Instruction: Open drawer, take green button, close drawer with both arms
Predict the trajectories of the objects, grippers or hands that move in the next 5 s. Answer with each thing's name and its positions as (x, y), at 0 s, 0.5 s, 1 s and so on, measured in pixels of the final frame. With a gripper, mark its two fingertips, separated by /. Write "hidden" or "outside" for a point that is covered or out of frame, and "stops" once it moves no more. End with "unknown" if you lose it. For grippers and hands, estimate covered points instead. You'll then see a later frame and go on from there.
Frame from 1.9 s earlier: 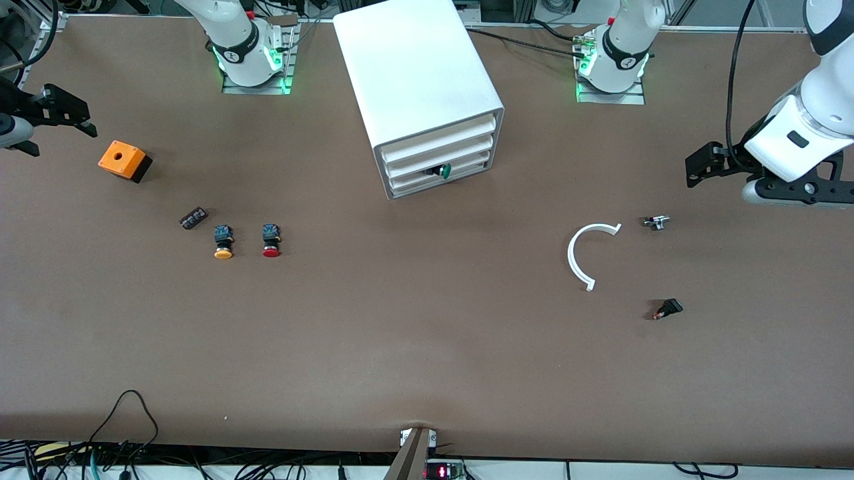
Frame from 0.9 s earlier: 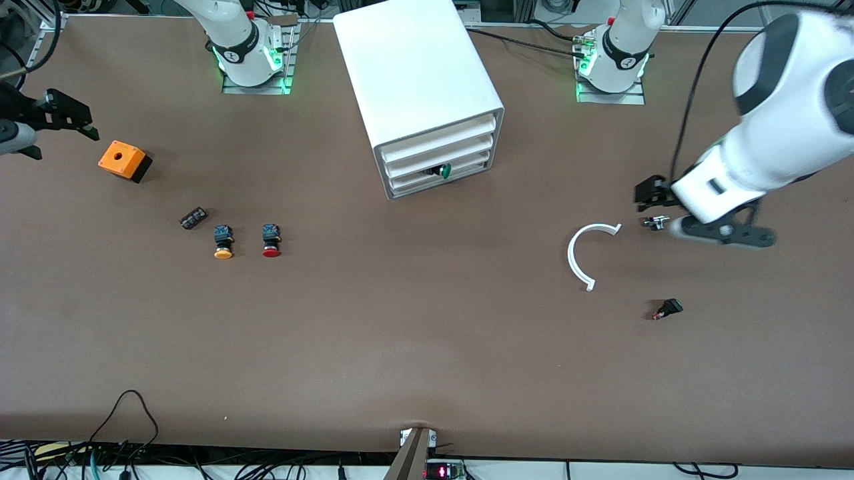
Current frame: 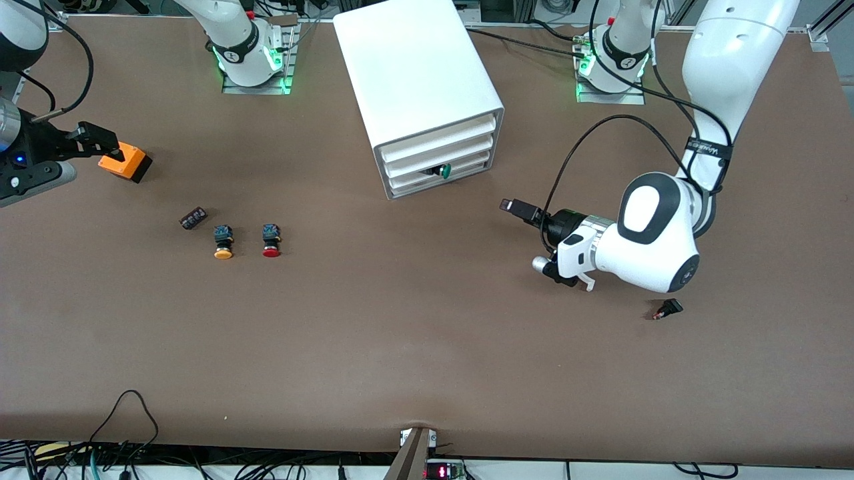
green push button: (439, 171) (439, 171) (439, 171) (439, 171) (439, 171) (439, 172) (441, 187) (449, 206) (454, 217) stops
white drawer: (432, 151) (432, 151) (432, 151) (432, 151) (432, 151) (432, 151) (437, 162) (444, 181) (448, 191) stops
robot's left gripper: (502, 204)/(524, 217) (492, 174)/(503, 192) (479, 165)/(487, 183) (468, 164)/(471, 183) (462, 163)/(463, 174) (457, 160)/(457, 162) (461, 174)/(461, 176) (470, 198)/(470, 200) (476, 207)/(476, 209) (483, 215)/(485, 225) (505, 230)/(511, 247)
robot's right gripper: (72, 175)/(120, 158) (72, 180)/(120, 162) (72, 184)/(120, 167) (72, 187)/(122, 168) (109, 217)/(153, 197) (177, 249)/(217, 225) (194, 266)/(234, 239) (247, 278)/(282, 246) (276, 278)/(309, 244) (285, 278)/(315, 242) (347, 262)/(369, 224)

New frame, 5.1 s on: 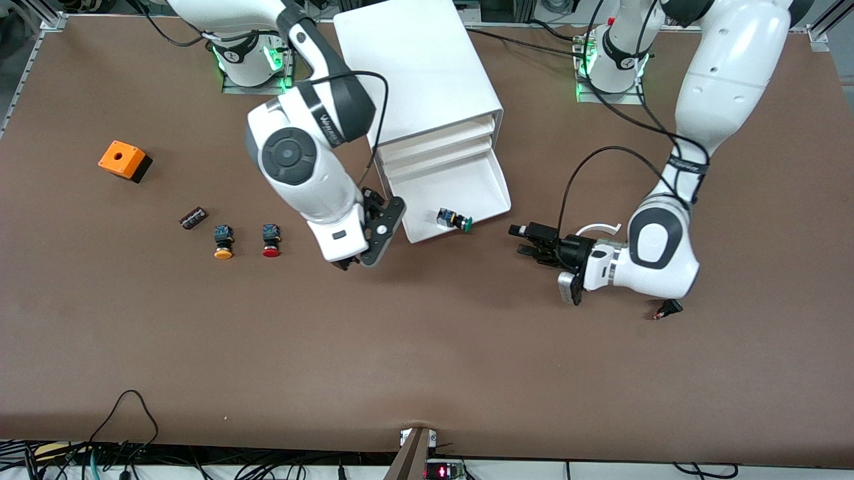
robot's left gripper: (509, 230)/(516, 248) (543, 230)/(564, 250) (607, 232)/(647, 252) (657, 234)/(709, 253) (657, 220)/(713, 230) (667, 187)/(725, 197) (679, 198)/(735, 205) (684, 190)/(738, 195) stops
robot's right gripper: (354, 260)/(375, 223) (396, 248)/(410, 212) (409, 243)/(421, 207) (429, 233)/(440, 198) (432, 234)/(442, 200) (435, 234)/(445, 200) (436, 236)/(446, 203) (437, 235)/(445, 207) (440, 234)/(447, 212) (440, 234)/(444, 221) (439, 235)/(442, 223)

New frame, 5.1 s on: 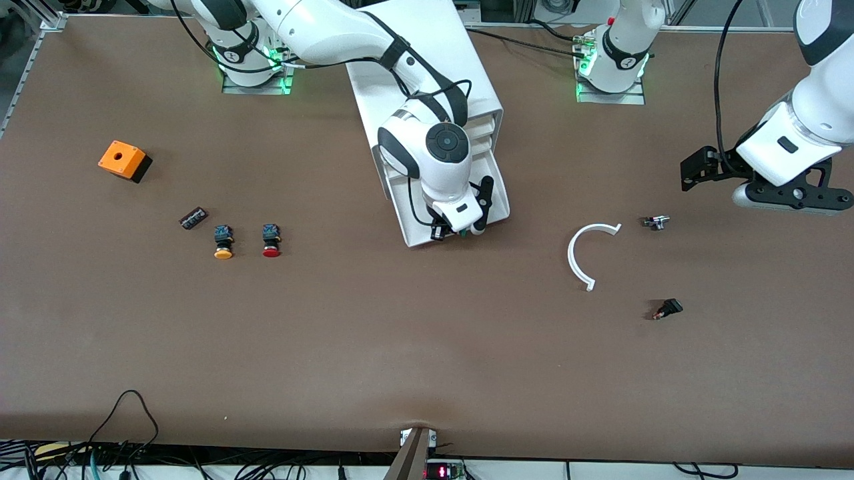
green push button: (454, 227) hidden hidden (420, 244) hidden hidden hidden hidden (255, 286) stops
white drawer: (447, 197) (447, 197) (447, 197) (447, 197) (447, 197) (447, 197) (447, 197) (447, 197) (447, 194) (444, 181) (438, 165)
robot's left gripper: (684, 187)/(738, 192) (684, 186)/(738, 191) (684, 187)/(738, 190) (676, 188)/(730, 192) (603, 210)/(649, 216) (520, 245)/(559, 245) (462, 258)/(500, 254) (449, 255)/(485, 250) (443, 244)/(478, 240) (442, 223)/(477, 220) (433, 208)/(467, 203)
robot's right gripper: (439, 235)/(442, 223) (437, 230)/(440, 219) (439, 224)/(442, 212) (406, 250)/(411, 237) (351, 275)/(360, 263) (297, 281)/(310, 272) (264, 293)/(277, 287) (251, 291)/(264, 286) (246, 285)/(258, 281) (235, 286)/(260, 279) (222, 289)/(258, 279)

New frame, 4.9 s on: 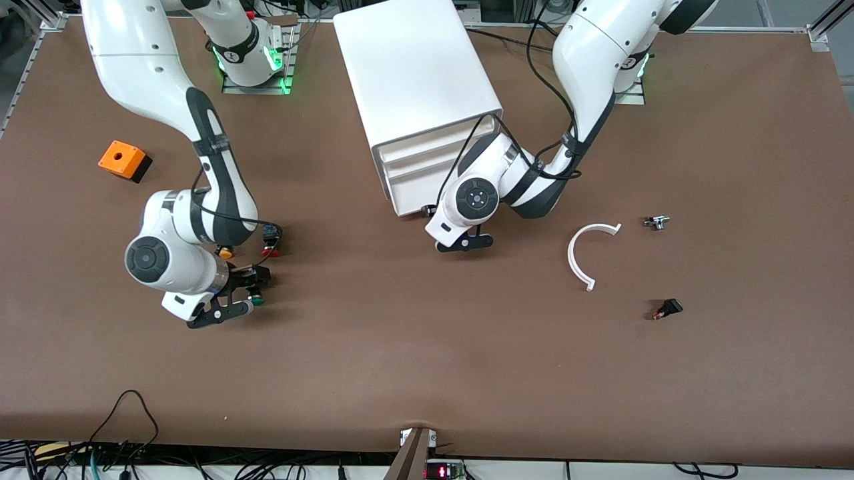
white drawer: (439, 168) (435, 156) stops
robot's left gripper: (433, 211)/(467, 207) (430, 198)/(463, 192) (425, 190)/(458, 182) (424, 186)/(457, 178) (425, 192)/(458, 184) (466, 225)/(503, 217) (537, 237)/(582, 237) (616, 214)/(667, 221) (696, 195)/(753, 198) (695, 165)/(749, 169) (693, 168)/(746, 174)
robot's right gripper: (226, 291)/(262, 281) (193, 275)/(234, 262) (124, 237)/(171, 225) (67, 181)/(120, 169) (43, 173)/(97, 163) (43, 162)/(96, 150) (25, 158)/(78, 145) (34, 159)/(88, 147) (41, 147)/(93, 135) stops

